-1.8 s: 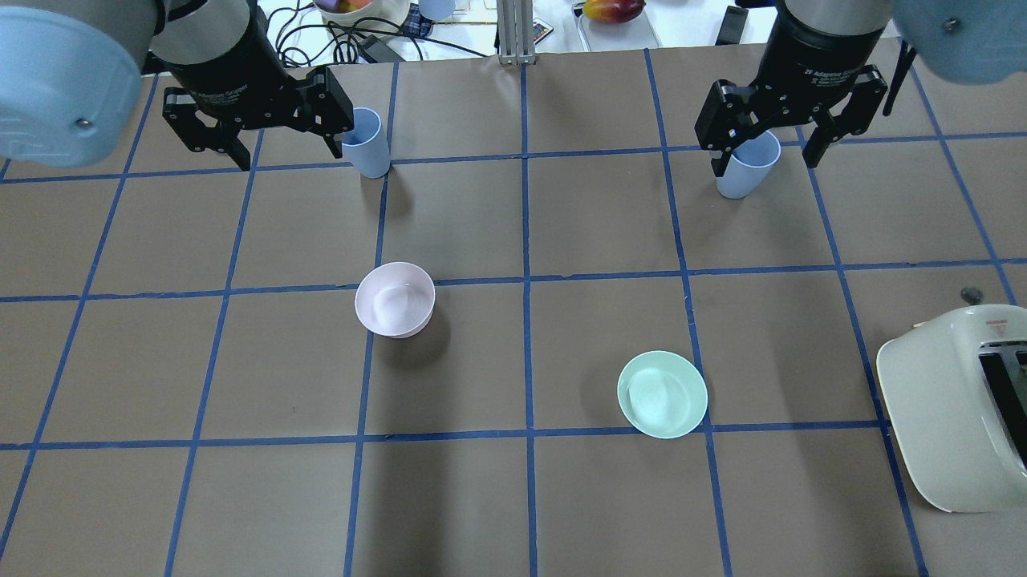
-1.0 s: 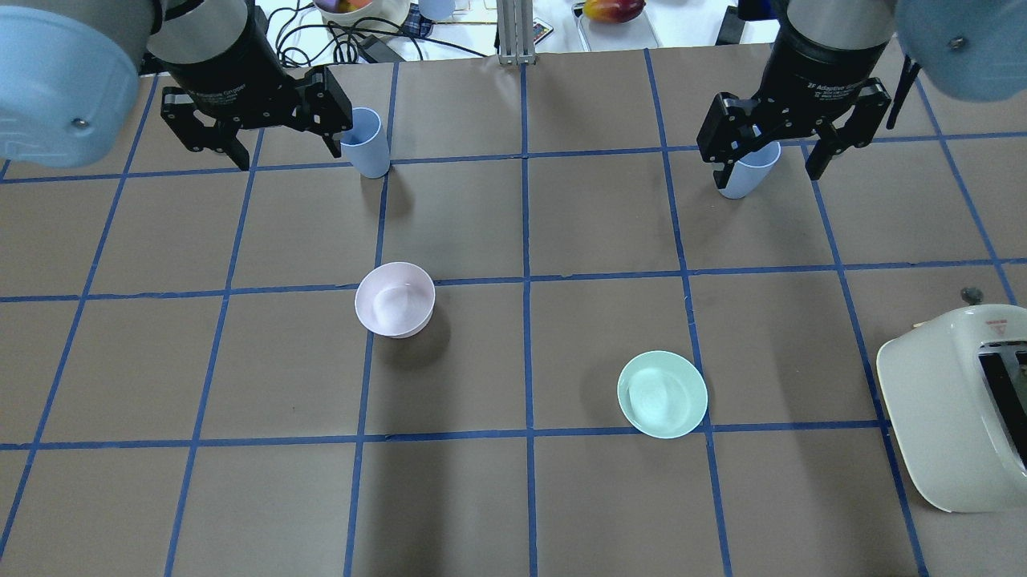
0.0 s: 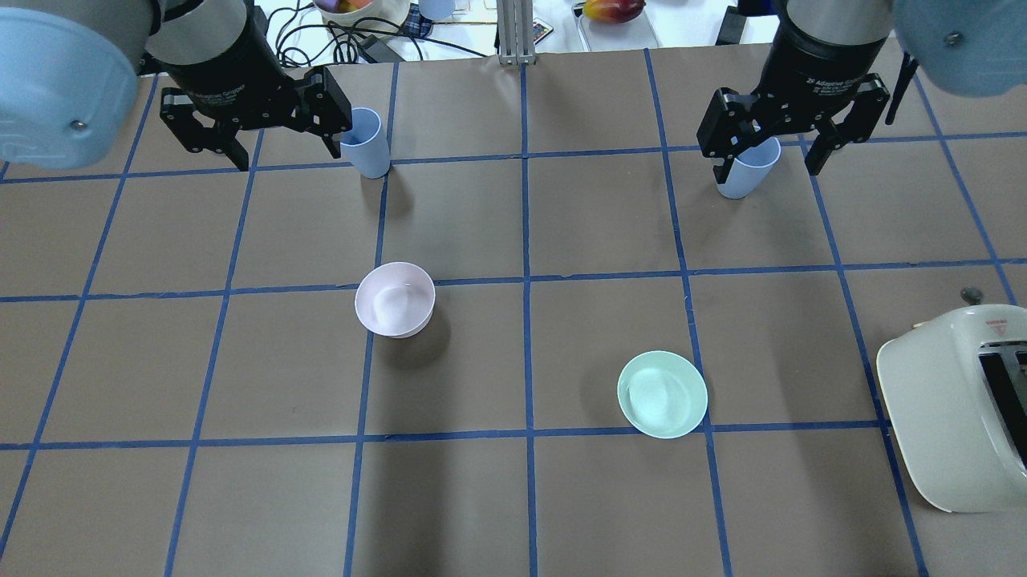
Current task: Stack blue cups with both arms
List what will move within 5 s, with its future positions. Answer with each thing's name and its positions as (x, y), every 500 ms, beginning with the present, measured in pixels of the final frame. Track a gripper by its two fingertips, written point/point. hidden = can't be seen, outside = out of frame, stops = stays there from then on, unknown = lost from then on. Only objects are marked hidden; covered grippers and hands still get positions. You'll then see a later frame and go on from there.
blue cup: (364, 143) (364, 143) (364, 143) (364, 143) (364, 143) (365, 143) (373, 143) (421, 145) (510, 163) (519, 167) (523, 170)
blue cup: (746, 162) (746, 162) (746, 162) (746, 162) (746, 162) (746, 162) (745, 161) (718, 157) (642, 155) (658, 147) (653, 135)
robot's left gripper: (251, 164)/(334, 151) (251, 165)/(334, 152) (259, 154)/(339, 143) (312, 105)/(378, 97) (348, 110)/(403, 109) (361, 132)/(403, 132) (383, 133)/(385, 133) (433, 127)/(435, 127) (530, 147)/(533, 147) (528, 167)/(552, 165) (449, 114)/(513, 102)
robot's right gripper: (720, 178)/(804, 171) (730, 163)/(813, 158) (730, 101)/(801, 89) (745, 98)/(801, 82) (753, 132)/(804, 118) (750, 151)/(799, 139) (757, 162)/(781, 156) (748, 151)/(750, 151) (666, 153)/(669, 152) (690, 145)/(693, 145) (687, 135)/(690, 134)

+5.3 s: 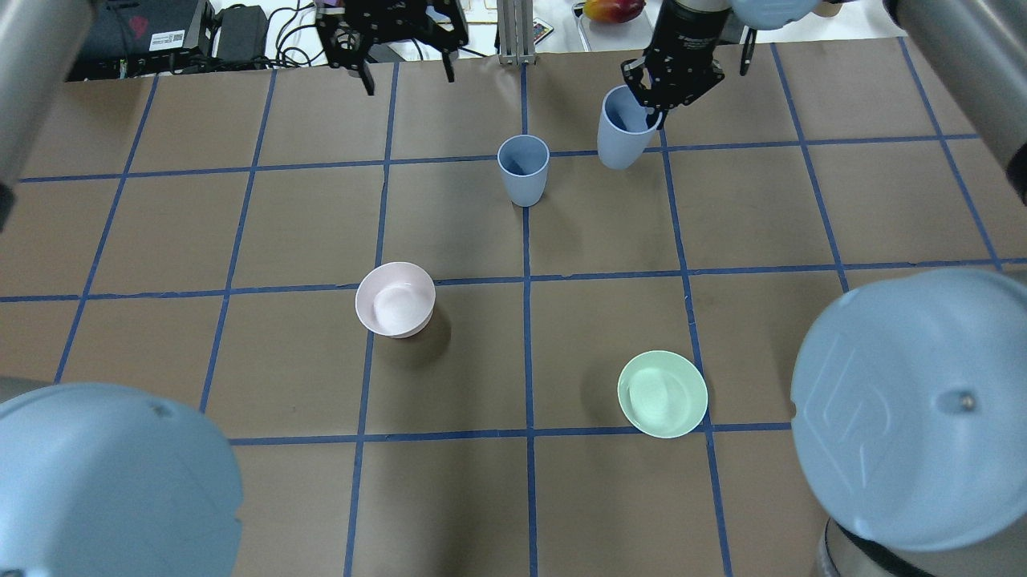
blue cup: (626, 127) (540, 135) (523, 144) (521, 144) (520, 140) (520, 136) (521, 133) (523, 149) stops
robot's left gripper: (375, 90)/(447, 77) (225, 108)/(313, 97) (222, 161)/(306, 151) (217, 170)/(300, 161) stops
robot's right gripper: (651, 127)/(654, 127) (562, 136)/(566, 136) (546, 147)/(549, 147) (544, 140)/(547, 140) (544, 137)/(547, 138) (549, 137)/(552, 138) (547, 134)/(550, 134) (532, 124)/(562, 127) (547, 93)/(612, 97) (628, 114)/(702, 112) (683, 162)/(768, 155)

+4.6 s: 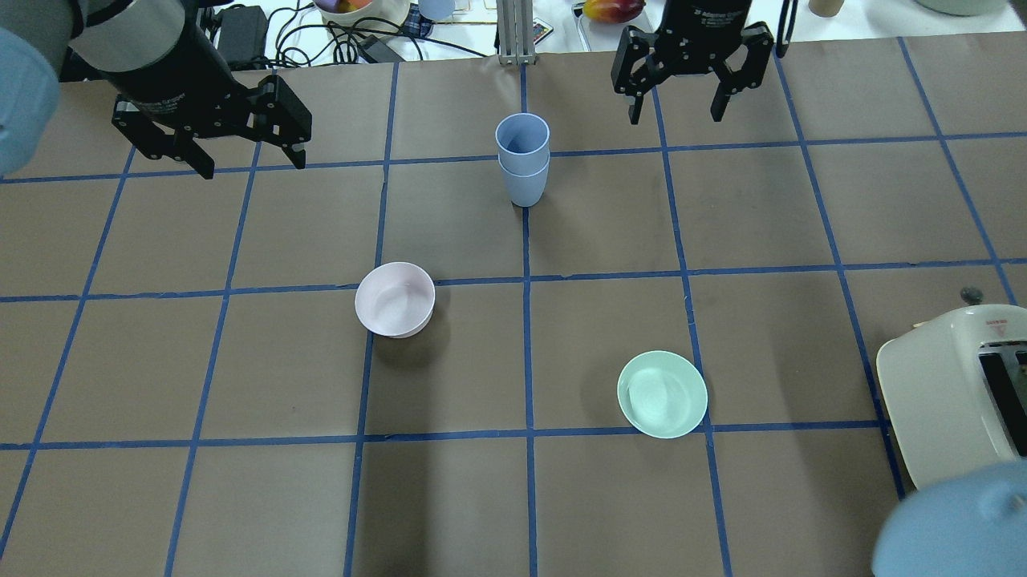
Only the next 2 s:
robot's right gripper: (637, 122)/(713, 120) (686, 163)/(772, 156) (694, 183)/(779, 175) (696, 201)/(780, 193) (710, 197)/(796, 191)

